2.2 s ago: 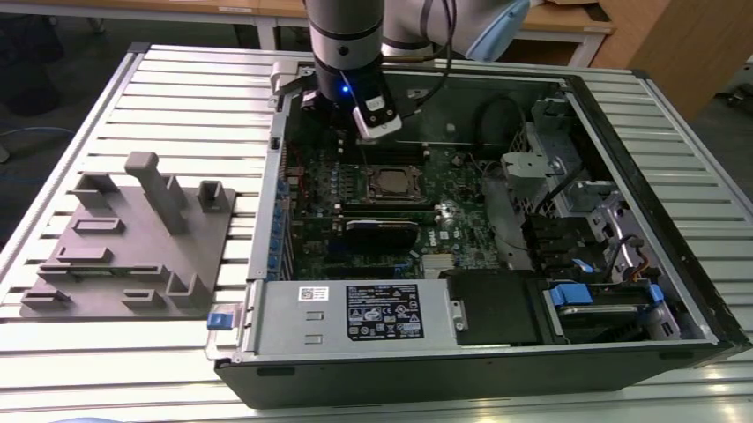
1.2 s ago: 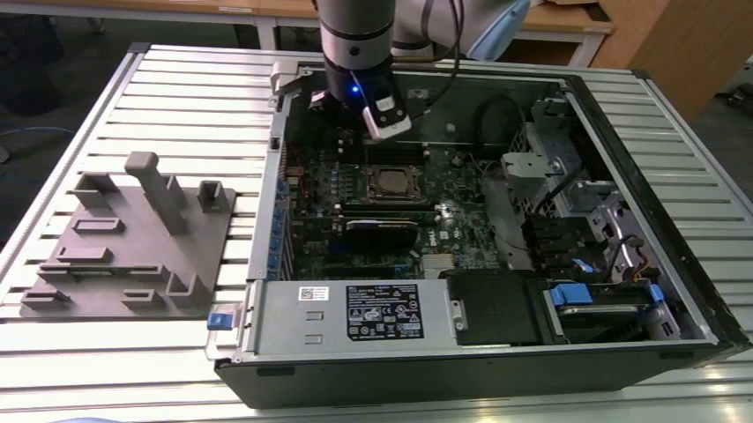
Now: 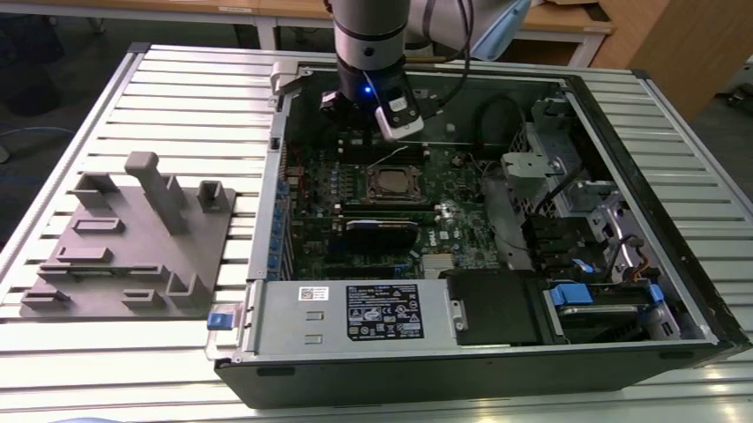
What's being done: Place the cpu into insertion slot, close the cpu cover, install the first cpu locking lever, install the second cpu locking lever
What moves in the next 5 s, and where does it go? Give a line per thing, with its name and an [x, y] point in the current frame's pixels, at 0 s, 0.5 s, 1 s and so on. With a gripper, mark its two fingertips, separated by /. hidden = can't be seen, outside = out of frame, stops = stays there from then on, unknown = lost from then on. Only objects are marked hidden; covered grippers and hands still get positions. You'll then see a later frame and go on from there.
gripper: [368, 145]/[367, 145] [368, 146]/[367, 146] [368, 148]/[367, 148] [371, 148]/[371, 148] [373, 148]/[373, 148] [373, 149]/[373, 149] [373, 149]/[373, 149] [374, 150]/[374, 150] [377, 150]/[377, 150] [381, 151]/[380, 151] [384, 153]/[384, 153]

